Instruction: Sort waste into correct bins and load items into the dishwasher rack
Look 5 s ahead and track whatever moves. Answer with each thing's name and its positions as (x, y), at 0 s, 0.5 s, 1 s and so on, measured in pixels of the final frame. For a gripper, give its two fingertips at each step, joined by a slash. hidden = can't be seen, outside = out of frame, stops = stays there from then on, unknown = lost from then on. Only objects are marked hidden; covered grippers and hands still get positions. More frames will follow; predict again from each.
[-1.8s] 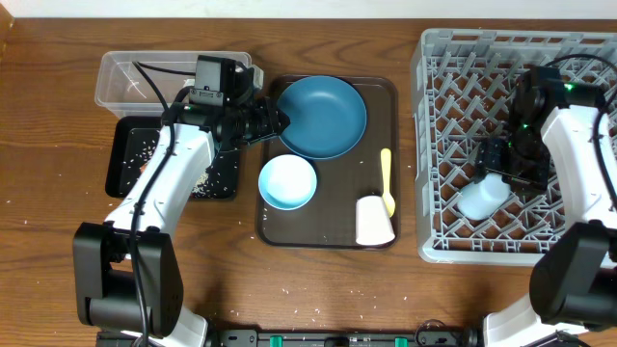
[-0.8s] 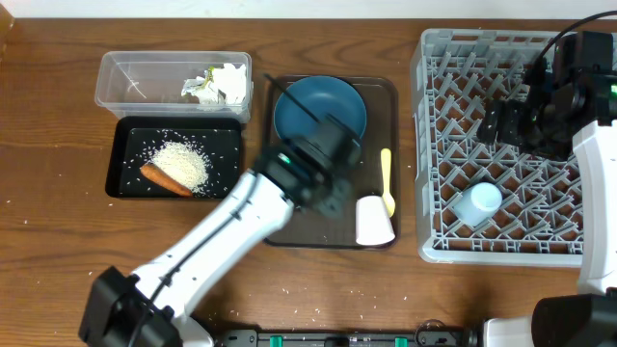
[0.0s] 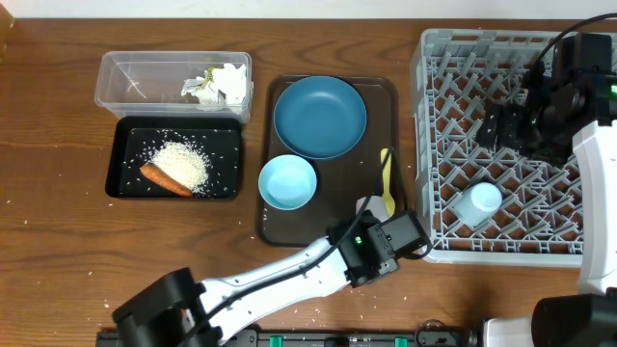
pale pink cup: (374, 221) (374, 221) (374, 209) (374, 198) (374, 187) (337, 135) (321, 127) (318, 128) (313, 129) (313, 132) (314, 135)
robot's left gripper: (361, 227)/(378, 257) (358, 214)/(366, 233) (359, 213)/(359, 215) (362, 209)/(363, 210) (339, 183)/(340, 184) (314, 138)/(315, 138) (299, 136)/(300, 136) stops
robot's right gripper: (478, 137)/(525, 149) (476, 139)/(524, 150) (476, 138)/(524, 149) (476, 138)/(524, 149) (459, 122)/(501, 129) (379, 98)/(405, 82) (360, 102)/(367, 72) (344, 121)/(333, 91) (330, 125)/(322, 105) (331, 128)/(322, 109) (331, 135)/(322, 114)

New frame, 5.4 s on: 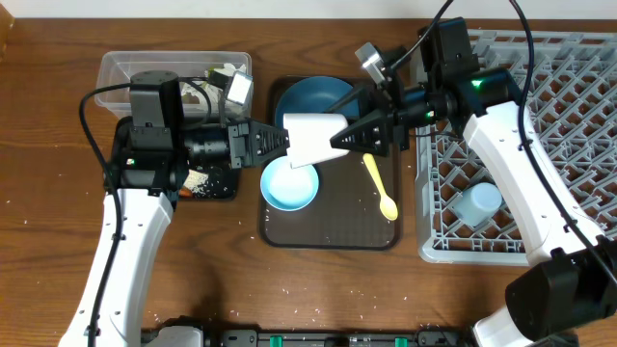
pale pink cup: (315, 139) (318, 140) (330, 134) (384, 110) (466, 134) (533, 166) (540, 186) (548, 196) (546, 204) (543, 206) (542, 207)
robot's left gripper: (297, 137)/(297, 137) (300, 138)/(300, 138) (300, 138)/(301, 138) (296, 136)/(299, 136) (252, 142)/(260, 140) (241, 143)/(250, 140) stops
robot's right gripper: (330, 142)/(322, 122) (321, 158)/(309, 130) (323, 151)/(314, 130) (375, 109)/(382, 100) (466, 140)/(493, 146) (519, 160)/(550, 172) (523, 178)/(556, 190) (542, 187)/(574, 202) (536, 190)/(566, 204) (532, 195)/(562, 209) (515, 188)/(563, 212)

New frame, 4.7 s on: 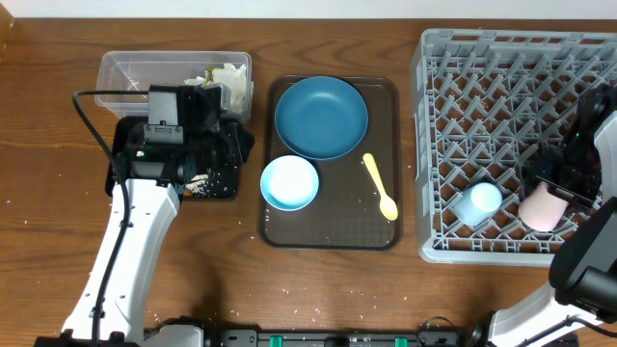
dark blue plate: (321, 118) (321, 118) (321, 118) (321, 118) (321, 117) (320, 116) (320, 114) (385, 73) (493, 37) (592, 41) (589, 73)
robot's left gripper: (242, 143)/(251, 141) (242, 143)/(251, 141) (241, 143)/(252, 141) (250, 150)/(261, 149) (210, 146)/(226, 144) (198, 151)/(218, 148) (194, 152)/(221, 147) (187, 153)/(229, 146) stops
robot's right gripper: (529, 194)/(564, 210) (518, 175)/(567, 201) (533, 128)/(583, 151) (417, 63)/(454, 68) (358, 94)/(382, 98) (361, 112)/(371, 114) (361, 120)/(361, 120) (403, 80)/(403, 80) (589, 76)/(589, 76) outside outside

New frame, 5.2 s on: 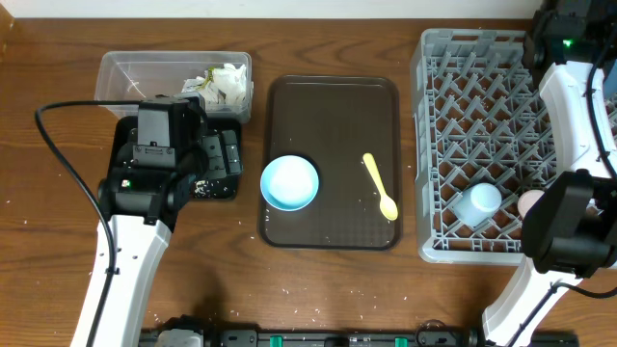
dark blue plate: (588, 79) (591, 87) (584, 96) (549, 116) (528, 127) stops
light blue bowl: (289, 182) (289, 182) (289, 182) (289, 182) (289, 182) (289, 182) (291, 175) (292, 168) (293, 161) (399, 100) (505, 38)
robot's right gripper: outside outside outside (536, 59)/(576, 36) (487, 44)/(541, 19) (379, 65)/(415, 48) (306, 122)/(325, 119) (307, 159)/(313, 159) (319, 154)/(319, 154) (484, 43)/(484, 43) (539, 42)/(539, 42)

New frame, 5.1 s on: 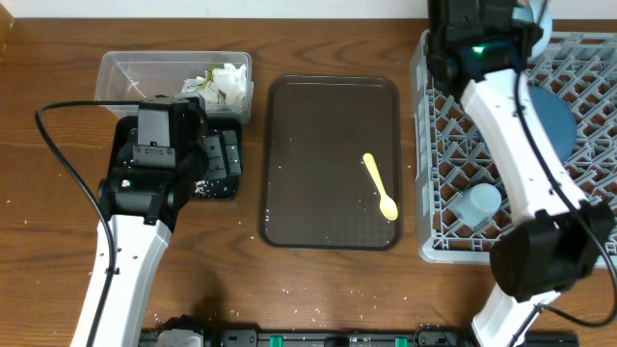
light blue bowl: (526, 26) (483, 46) (475, 54) (484, 61) (467, 60) (453, 83) (445, 90) stops
robot's right gripper: (539, 31)/(539, 31) (495, 37)/(495, 37) (487, 41)/(487, 41) (493, 48)/(493, 48) (468, 48)/(468, 48) (421, 62)/(434, 50) (397, 64)/(421, 44) (338, 158)/(365, 143) (361, 186)/(380, 177) (370, 194)/(387, 187) (373, 193)/(375, 192)

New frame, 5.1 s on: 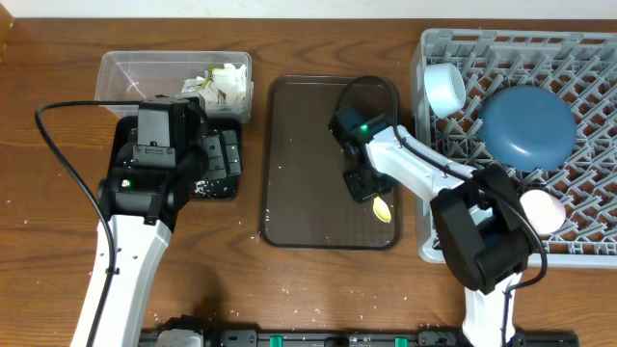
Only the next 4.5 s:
yellow spoon: (375, 190) (376, 154) (397, 148) (433, 163) (438, 163) stops
robot's right gripper: (374, 194)/(375, 193) (368, 152)/(368, 152) (455, 123)/(455, 123) (448, 155)/(462, 156) (450, 130)/(467, 131) (457, 133)/(522, 128) (524, 107)/(607, 108) (478, 153)/(541, 149) (450, 199)/(503, 196) (447, 199)/(500, 194)

